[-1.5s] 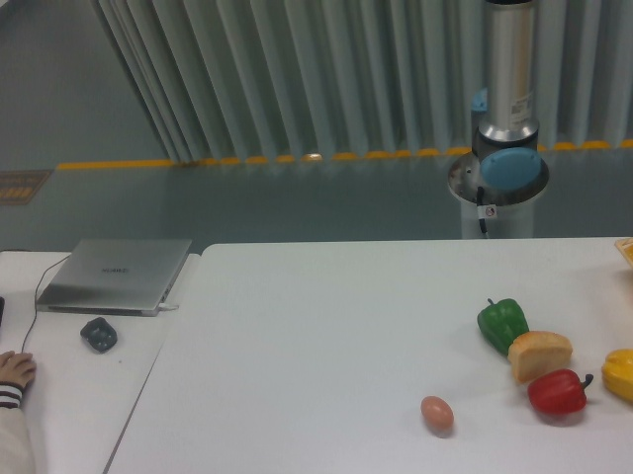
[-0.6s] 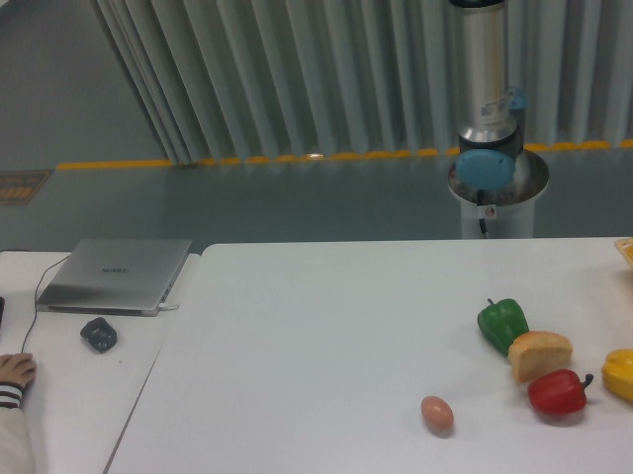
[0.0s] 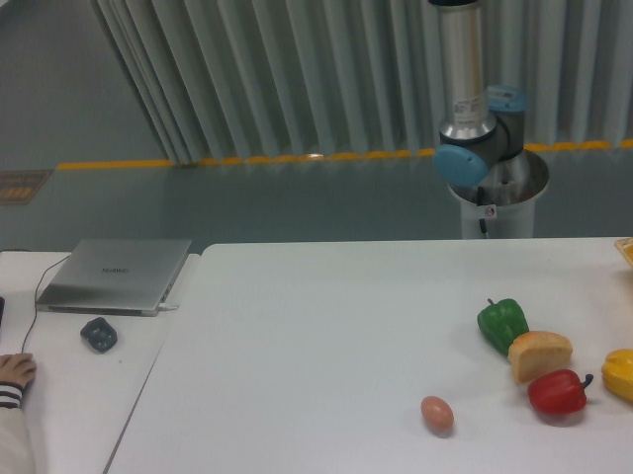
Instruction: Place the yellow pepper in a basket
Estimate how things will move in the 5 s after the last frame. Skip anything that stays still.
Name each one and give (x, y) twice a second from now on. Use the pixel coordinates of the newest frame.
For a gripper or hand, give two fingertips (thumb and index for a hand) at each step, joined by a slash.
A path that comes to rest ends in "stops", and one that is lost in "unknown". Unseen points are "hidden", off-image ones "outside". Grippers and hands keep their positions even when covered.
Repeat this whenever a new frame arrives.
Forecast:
human hand: (0, 363)/(12, 355) (0, 363)/(12, 355) (0, 362)/(11, 353) (0, 363)/(12, 355) (0, 363)/(12, 355) (0, 361)/(3, 351) (0, 405)/(1, 394) (0, 412)/(8, 401) stops
gripper: outside outside outside outside/(614, 262) outside/(609, 240) (625, 252)/(580, 231) (604, 291)/(571, 261) (605, 316)/(589, 279) (625, 341)/(627, 299) outside outside

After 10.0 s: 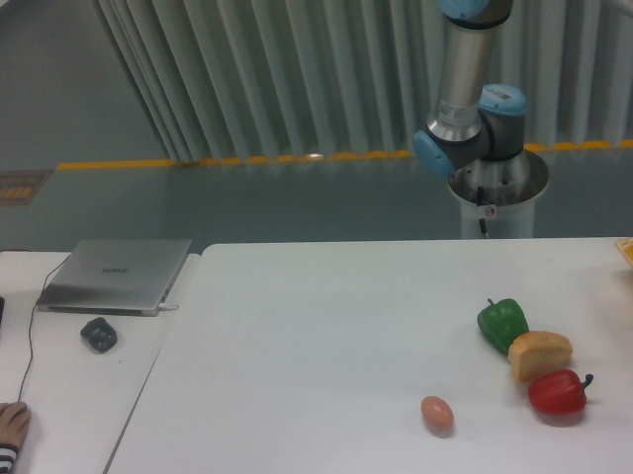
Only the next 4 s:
gripper: outside outside outside outside outside outside outside outside outside/(615, 249)

